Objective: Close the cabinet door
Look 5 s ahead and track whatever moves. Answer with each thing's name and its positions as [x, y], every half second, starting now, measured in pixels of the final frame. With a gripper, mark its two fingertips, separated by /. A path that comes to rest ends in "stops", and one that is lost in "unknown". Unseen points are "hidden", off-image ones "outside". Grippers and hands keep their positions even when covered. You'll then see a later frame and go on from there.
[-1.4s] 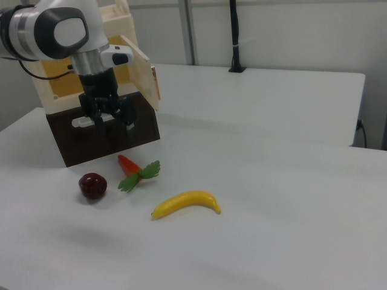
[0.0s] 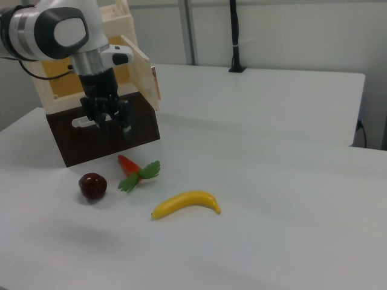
cream cabinet door with orange handle: [141, 72] [141, 72] [141, 72] [141, 72] [141, 72] [136, 73] [121, 75] [106, 74] [88, 69] stops
black robot gripper: [106, 137]/[128, 139] [115, 125]/[128, 126] [124, 113]/[129, 113] [141, 67]/[144, 65] [152, 56]/[155, 53] [149, 56]/[153, 53] [128, 56]/[132, 53] [106, 56]/[109, 53] [81, 56]/[85, 52] [91, 82]/[94, 80] [102, 110]/[105, 109]

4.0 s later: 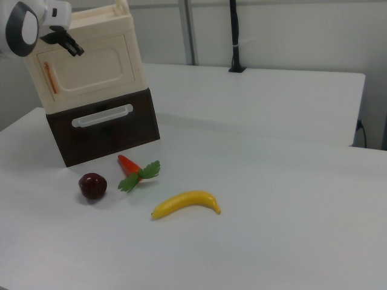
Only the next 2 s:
black robot gripper: [80, 56]/[83, 52] [91, 84]/[95, 81] [103, 112]/[106, 111] [114, 138]/[117, 138] [116, 139]/[126, 140]

